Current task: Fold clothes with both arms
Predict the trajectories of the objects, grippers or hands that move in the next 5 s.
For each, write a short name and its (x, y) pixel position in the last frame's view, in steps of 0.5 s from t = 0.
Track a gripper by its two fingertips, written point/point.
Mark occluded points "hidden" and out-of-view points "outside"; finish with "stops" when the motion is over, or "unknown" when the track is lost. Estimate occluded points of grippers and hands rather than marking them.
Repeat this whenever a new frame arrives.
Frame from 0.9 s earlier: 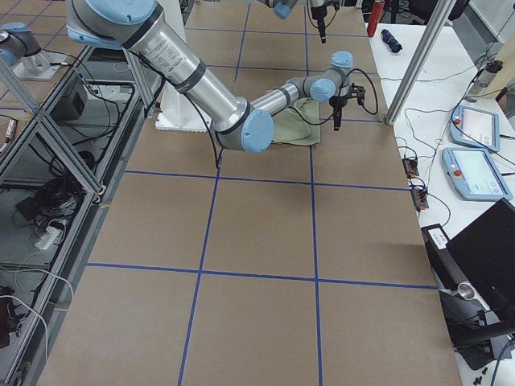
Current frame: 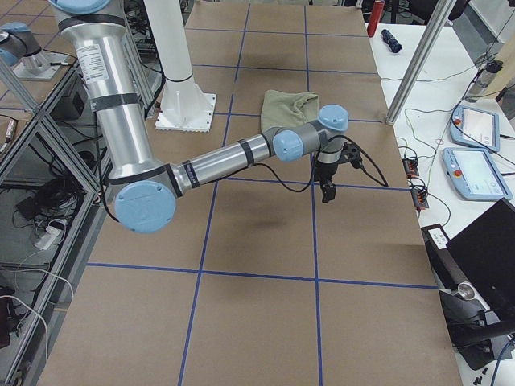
robot's left gripper: outside/(311, 6) outside outside/(295, 0) outside/(291, 1) outside stops
robot's right gripper: (317, 182)/(325, 201) (295, 219)/(305, 243) (284, 235)/(292, 261) (278, 240)/(283, 267) (279, 239)/(283, 266) (278, 240)/(282, 267) (270, 244)/(272, 272) (266, 248)/(266, 277) stops

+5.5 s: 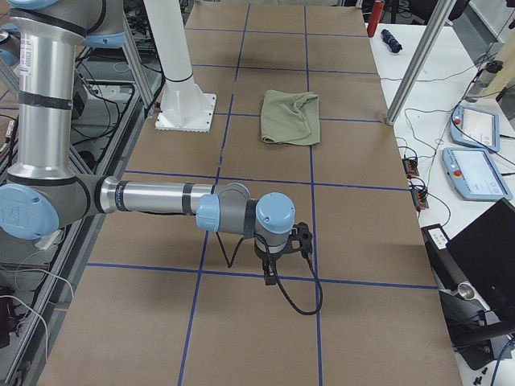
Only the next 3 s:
robot's right gripper: (265, 248)/(268, 278) (271, 247)/(268, 276) (273, 246)/(268, 275) (274, 245)/(270, 274) stops

